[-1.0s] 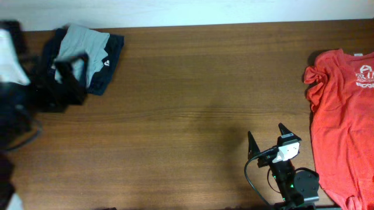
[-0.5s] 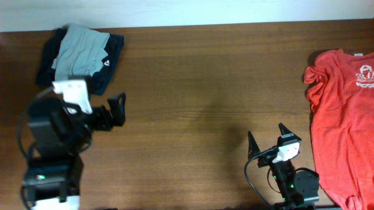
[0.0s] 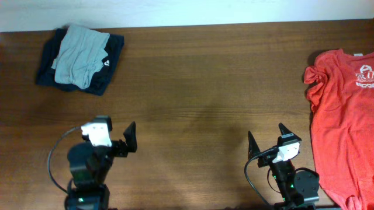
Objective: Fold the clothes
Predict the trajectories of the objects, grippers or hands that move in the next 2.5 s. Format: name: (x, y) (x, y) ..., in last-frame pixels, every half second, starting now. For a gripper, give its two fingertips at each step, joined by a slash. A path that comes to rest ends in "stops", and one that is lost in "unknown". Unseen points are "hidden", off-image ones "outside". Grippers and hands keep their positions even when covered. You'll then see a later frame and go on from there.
robot's left gripper: (105, 123)/(133, 123) (105, 134)/(133, 134) (101, 133)/(132, 136) stops

